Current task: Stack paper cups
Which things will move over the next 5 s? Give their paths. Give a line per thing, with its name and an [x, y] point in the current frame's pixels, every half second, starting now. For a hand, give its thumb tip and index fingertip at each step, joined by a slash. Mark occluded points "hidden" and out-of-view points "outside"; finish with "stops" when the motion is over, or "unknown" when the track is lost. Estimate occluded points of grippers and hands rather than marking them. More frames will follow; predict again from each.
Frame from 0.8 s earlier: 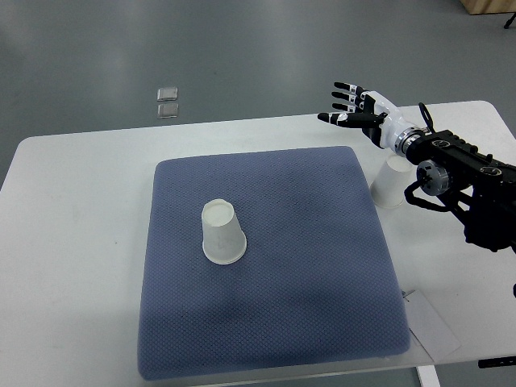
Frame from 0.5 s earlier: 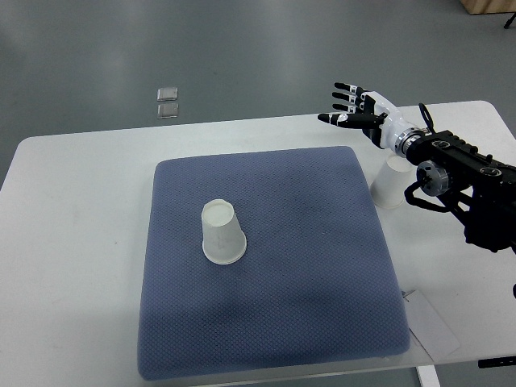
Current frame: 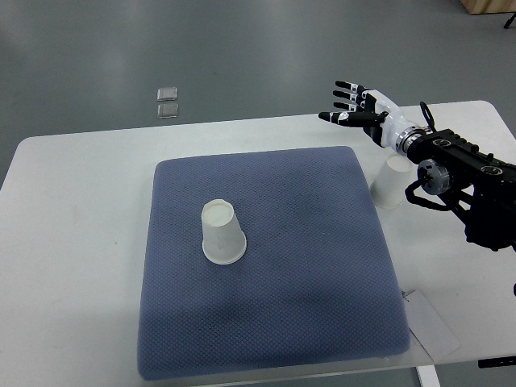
white paper cup: [391, 181] [391, 181] [391, 181] [391, 181] [391, 181] [391, 181] [391, 180] [391, 146] [370, 117] [260, 140] [221, 171]
five-fingered robot hand: [319, 115]/[336, 83] [320, 115]/[336, 82] [338, 123]/[345, 80] [364, 158]/[352, 114] [390, 193]/[358, 148] [399, 193]/[368, 150] [398, 187]/[374, 157] [398, 151]/[378, 126] [377, 120]/[357, 98] [272, 142]/[239, 121] [233, 172]/[198, 155]

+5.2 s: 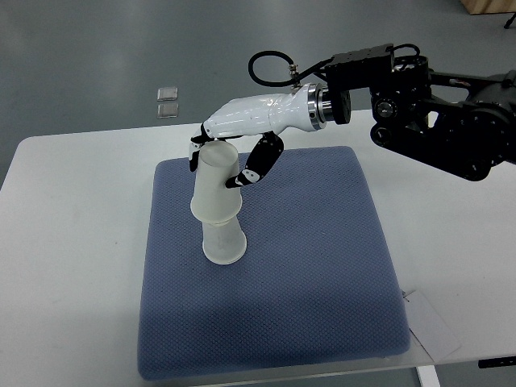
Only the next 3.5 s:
white paper cup: [216, 184] [215, 192] [215, 203] [222, 228] stops
five-fingered robot hand: [227, 185]/[192, 169] [225, 193]/[191, 177] [227, 206]/[193, 189] [243, 206]/[197, 185] [284, 89]/[266, 47] [334, 88]/[342, 59] [352, 102]/[365, 80] [362, 112]/[375, 92]

